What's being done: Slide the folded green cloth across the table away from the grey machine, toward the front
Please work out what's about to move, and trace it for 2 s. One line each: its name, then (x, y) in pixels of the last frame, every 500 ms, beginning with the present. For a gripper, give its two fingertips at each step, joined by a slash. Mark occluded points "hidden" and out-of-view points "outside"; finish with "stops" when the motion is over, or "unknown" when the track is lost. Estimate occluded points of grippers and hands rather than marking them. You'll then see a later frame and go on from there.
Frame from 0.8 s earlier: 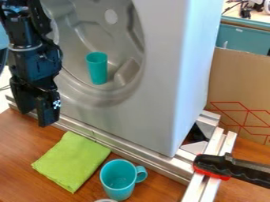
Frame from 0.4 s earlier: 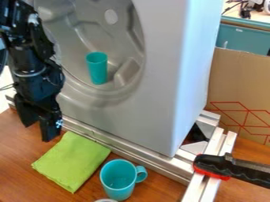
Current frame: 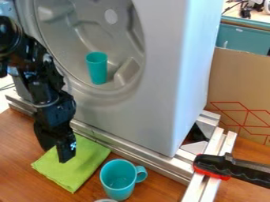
folded green cloth: (71, 161) (67, 163) (64, 165) (61, 176) (57, 188)
black robot gripper: (48, 150)/(65, 160) (47, 156)/(65, 166) (46, 162)/(66, 172) (41, 174)/(62, 185) (35, 186)/(57, 197)

